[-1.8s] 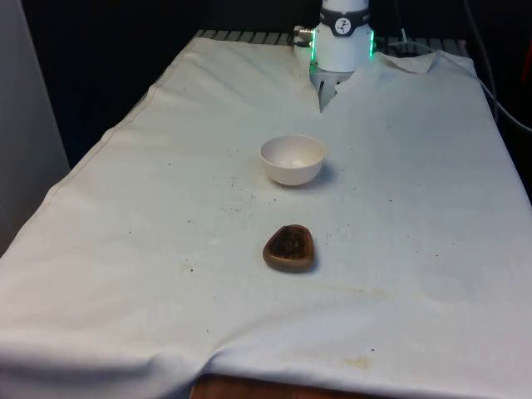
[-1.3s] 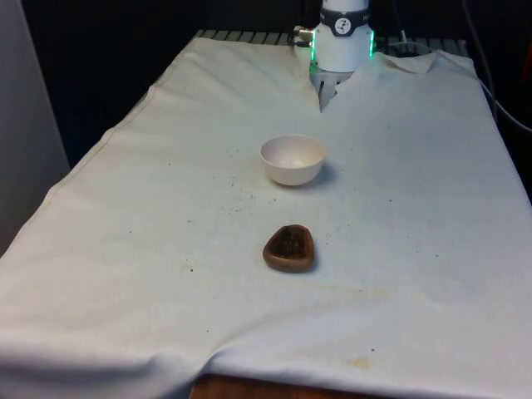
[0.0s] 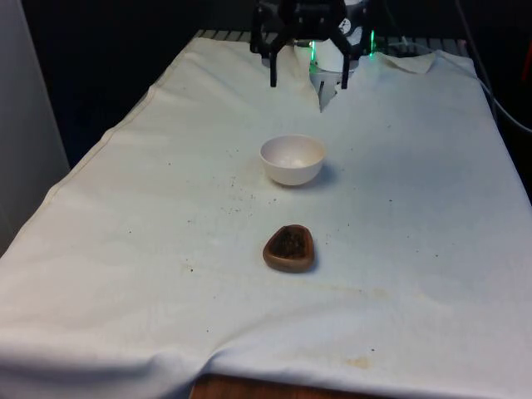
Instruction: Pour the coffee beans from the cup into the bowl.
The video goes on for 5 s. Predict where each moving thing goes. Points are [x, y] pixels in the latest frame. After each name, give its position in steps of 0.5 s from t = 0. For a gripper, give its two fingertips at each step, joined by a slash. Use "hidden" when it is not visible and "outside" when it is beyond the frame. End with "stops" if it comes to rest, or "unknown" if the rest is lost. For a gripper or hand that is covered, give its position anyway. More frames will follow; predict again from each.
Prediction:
black two-finger gripper: [273, 86]/[344, 88] [256, 108]/[325, 111] [255, 123]/[325, 126] [252, 140]/[323, 142] [242, 162]/[310, 166] [231, 192]/[298, 196] [233, 217]/[300, 221] [236, 233]/[302, 236] [236, 239]/[300, 243] [232, 241]/[296, 244] [229, 243]/[293, 246]

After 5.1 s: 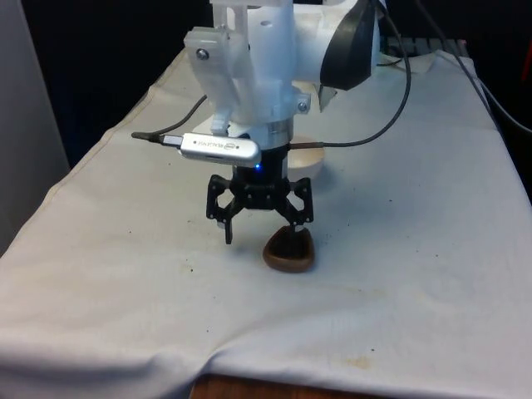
brown wooden cup: [289, 249] [289, 249] [289, 249] [281, 247] [278, 246] [279, 230] [280, 211] [280, 191] [281, 170] [282, 150] [283, 131]
black two-finger gripper: [229, 244]/[292, 246] [226, 249]/[288, 251] [227, 253]/[284, 255] [245, 260]/[272, 258] [249, 261]/[269, 259] [250, 245]/[270, 242] [250, 224]/[270, 222] [250, 204]/[271, 202] [252, 182]/[272, 181] [254, 161]/[273, 160] [255, 142]/[274, 140]

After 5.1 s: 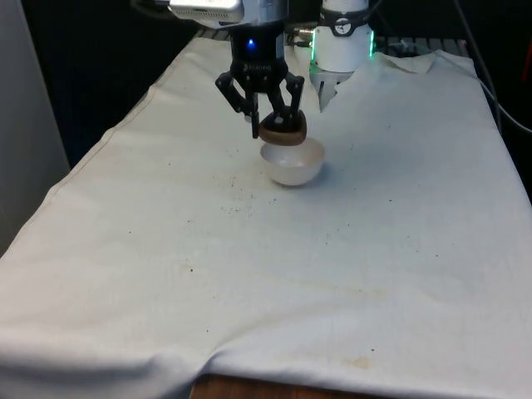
brown wooden cup: [283, 127] [283, 115] [281, 113] [278, 113] [274, 114] [269, 114] [263, 115] [259, 111] [250, 109] [243, 110] [240, 112]
black two-finger gripper: [255, 138]/[274, 136] [256, 124]/[275, 123] [254, 122]/[273, 122] [251, 120]/[270, 121] [246, 118]/[265, 121] [240, 117]/[259, 120] [235, 116]/[253, 119] [230, 110]/[249, 115] [221, 106]/[239, 112] [215, 104]/[233, 111] [212, 104]/[229, 112]

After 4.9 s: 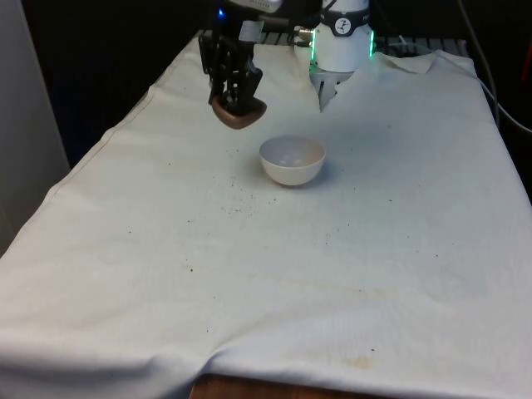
brown wooden cup: [239, 111] [243, 115] [252, 118] [266, 119] [273, 120] [269, 116] [263, 113] [264, 111] [269, 111] [277, 111] [278, 106]
black two-finger gripper: [211, 103]/[229, 111] [215, 107]/[232, 115] [225, 109]/[241, 116] [239, 110]/[254, 117] [247, 111]/[262, 117] [244, 106]/[258, 111] [238, 102]/[253, 108] [240, 99]/[254, 105] [245, 96]/[259, 102] [254, 96]/[268, 101] [256, 90]/[269, 96]

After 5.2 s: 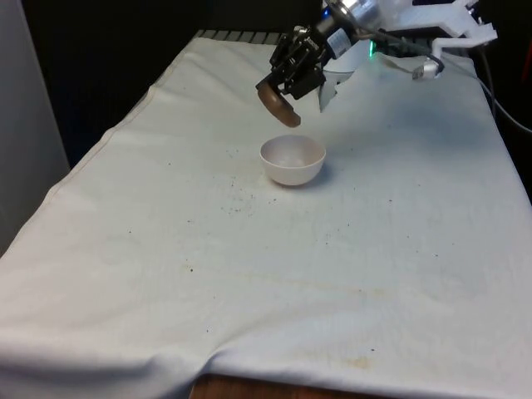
brown wooden cup: [278, 104] [275, 95] [279, 86] [281, 79] [281, 73] [282, 66] [283, 59] [284, 51] [290, 45] [298, 41] [300, 43]
black two-finger gripper: [257, 87]/[269, 94] [255, 76]/[268, 84] [260, 65]/[272, 74] [263, 57]/[274, 65] [265, 49]/[276, 58] [267, 41]/[277, 50] [270, 33]/[279, 42] [274, 26]/[282, 35] [280, 20]/[287, 29] [287, 15]/[295, 24] [288, 17]/[297, 27]

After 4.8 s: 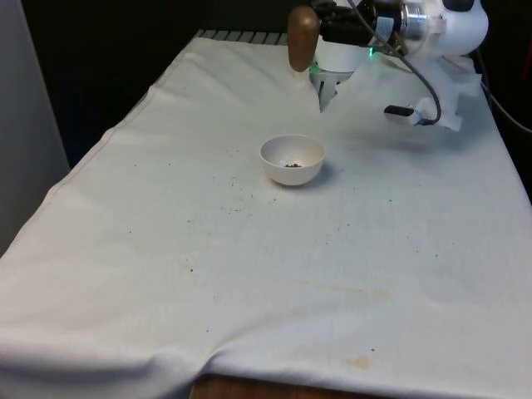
brown wooden cup: [303, 38] [295, 51] [289, 65] [283, 81] [278, 96] [275, 111] [278, 127] [283, 153] [285, 165] [288, 173] [289, 177]
black two-finger gripper: [292, 12]/[300, 22] [283, 25]/[292, 34] [276, 40]/[285, 49] [268, 56]/[279, 65] [261, 72]/[273, 81] [257, 88]/[269, 96] [258, 105]/[269, 113] [262, 131]/[274, 140] [263, 145]/[275, 154] [266, 155]/[278, 163] [267, 161]/[279, 168]

